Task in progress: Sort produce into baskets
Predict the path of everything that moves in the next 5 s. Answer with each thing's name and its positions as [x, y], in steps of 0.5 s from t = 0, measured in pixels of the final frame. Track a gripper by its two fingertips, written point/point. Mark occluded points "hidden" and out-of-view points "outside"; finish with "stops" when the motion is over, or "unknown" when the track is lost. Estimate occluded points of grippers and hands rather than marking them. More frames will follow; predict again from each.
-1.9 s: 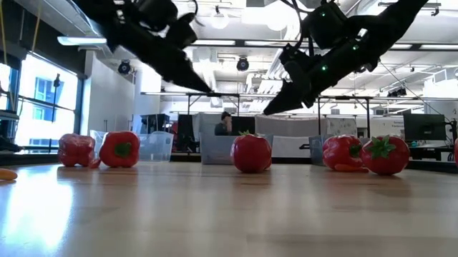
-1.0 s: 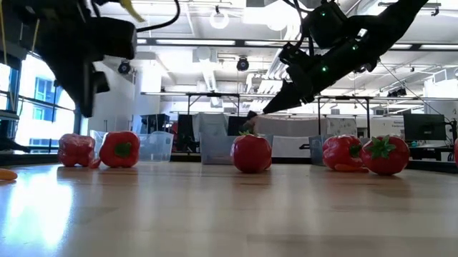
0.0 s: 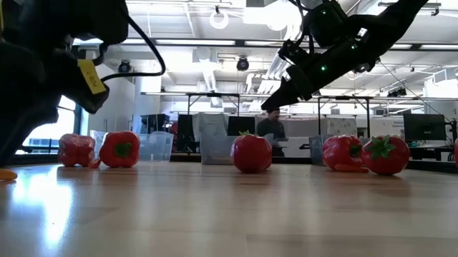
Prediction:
orange chili pepper: [3, 174] [2, 174] [76, 155] [167, 132] [225, 129] hidden hidden hidden hidden hidden hidden
robot's left gripper: outside outside [106, 170]/[106, 170] [216, 120]/[216, 120] [230, 127]/[230, 127] [228, 140]/[229, 140] [232, 135]/[232, 135] [232, 99]/[232, 99] [229, 83]/[229, 83] stops
robot's right gripper: [262, 108]/[262, 108] [262, 108]/[262, 108] [262, 108]/[262, 108] [262, 108]/[262, 108] [260, 103]/[260, 103] [261, 105]/[261, 105] [262, 106]/[262, 106] [275, 106]/[275, 106] [327, 98]/[327, 98] outside outside

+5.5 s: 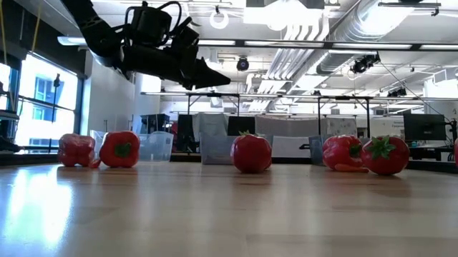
orange chili pepper: hidden hidden hidden hidden [323, 111] [266, 97] [249, 122] hidden hidden hidden hidden
grey plastic basket: [236, 148] [236, 148] [236, 148] [236, 148] [236, 148] [236, 148] [236, 148] [242, 148] [247, 147] stops
robot's left gripper: [230, 81]/[230, 81] [230, 81]/[230, 81] [230, 81]/[230, 81] [229, 82]/[229, 82] [229, 83]/[229, 83] [228, 88]/[228, 88] [228, 89]/[228, 89] [228, 89]/[228, 89] [228, 89]/[228, 89] [223, 101]/[223, 101] [212, 119]/[212, 119]
robot's right gripper: outside outside outside outside [318, 117]/[318, 117] [272, 109]/[272, 109] [253, 128]/[253, 128] [252, 146]/[252, 146] [249, 143]/[253, 144] [273, 125]/[273, 125] [285, 141]/[285, 141]

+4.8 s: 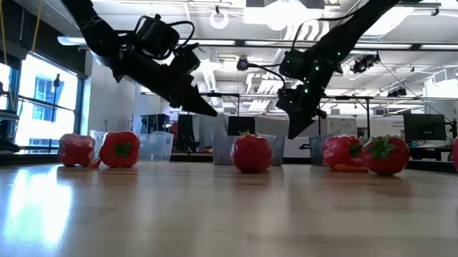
red chili pepper: [351, 168] [351, 168] [351, 168] [351, 168] [351, 168] [340, 162] [313, 145] [286, 128] hidden hidden hidden
robot's left gripper: [216, 115]/[216, 115] [209, 120]/[209, 120] [211, 119]/[211, 119] [213, 118]/[213, 118] [210, 120]/[210, 120] [210, 120]/[210, 120] [207, 123]/[207, 123] stops
robot's right gripper: [290, 139]/[290, 139] [279, 136]/[279, 136] [303, 131]/[303, 131] [325, 129]/[325, 129] [342, 155]/[343, 155] [346, 169]/[348, 167] [345, 168]/[345, 168] [296, 135]/[296, 135] [241, 116]/[241, 116] [249, 145]/[249, 145] [250, 151]/[253, 150]

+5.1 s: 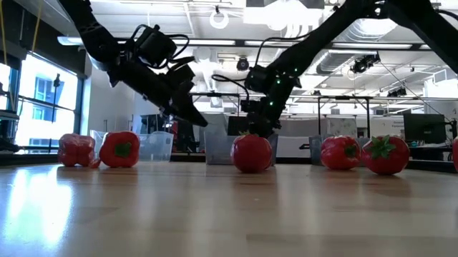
orange chili pepper: hidden hidden hidden hidden hidden hidden hidden hidden [93, 157] [175, 135] [226, 125]
robot's left gripper: [207, 125]/[207, 125] [202, 110]/[202, 110] [165, 97]/[165, 97] [84, 87]/[84, 87] [33, 96]/[15, 83] outside outside outside [123, 155]/[123, 155] [234, 113]/[234, 113] [232, 119]/[232, 119]
robot's right gripper: [251, 149]/[254, 149] [242, 125]/[242, 125] [254, 104]/[254, 104] [264, 105]/[264, 105] [264, 104]/[264, 104] [264, 105]/[264, 105] [264, 105]/[264, 105] [264, 105]/[264, 105] [265, 107]/[265, 107] [268, 110]/[268, 110] [271, 110]/[271, 110]

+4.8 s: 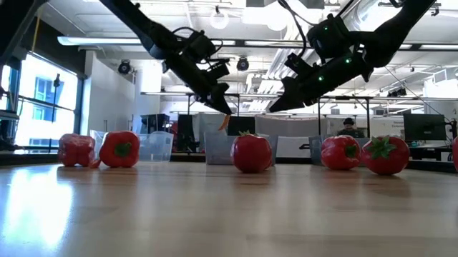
red chili pepper: [94, 163] [94, 163] [94, 163] [94, 163] [94, 163] [94, 163] [94, 163] [94, 163] [91, 162] [94, 147] [188, 108]
red bell pepper: [119, 149] [119, 149] [119, 149] [119, 149] [119, 149] [119, 149] [119, 149] [119, 149] [125, 149] [132, 149] [132, 149]
robot's left gripper: [231, 114]/[231, 114] [232, 119]/[233, 119] [222, 114]/[224, 115] [207, 102]/[207, 102] [149, 95]/[149, 95] [88, 138]/[88, 138] [86, 152]/[95, 152] [85, 166]/[96, 166] [84, 168]/[86, 168] [85, 143]/[85, 143] [185, 111]/[185, 111]

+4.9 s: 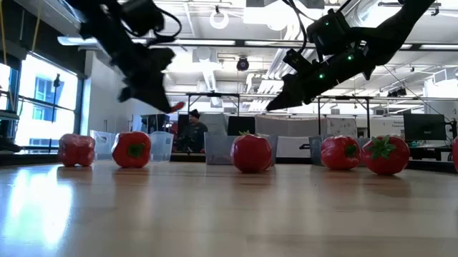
red chili pepper: [176, 108] [224, 114] [231, 132] hidden hidden hidden hidden hidden hidden hidden hidden
robot's left gripper: [170, 112]/[170, 112] [225, 119]/[225, 119] [228, 142]/[228, 142] [227, 141]/[229, 141] [235, 132]/[235, 132] [222, 105]/[222, 105] [179, 105]/[178, 105] [128, 126]/[120, 126] [133, 131]/[133, 131] [143, 141]/[136, 144] [141, 156]/[138, 157]
robot's right gripper: [267, 109]/[267, 109] [267, 109]/[267, 109] [267, 110]/[267, 110] [267, 110]/[267, 110] [271, 116]/[271, 116] stops

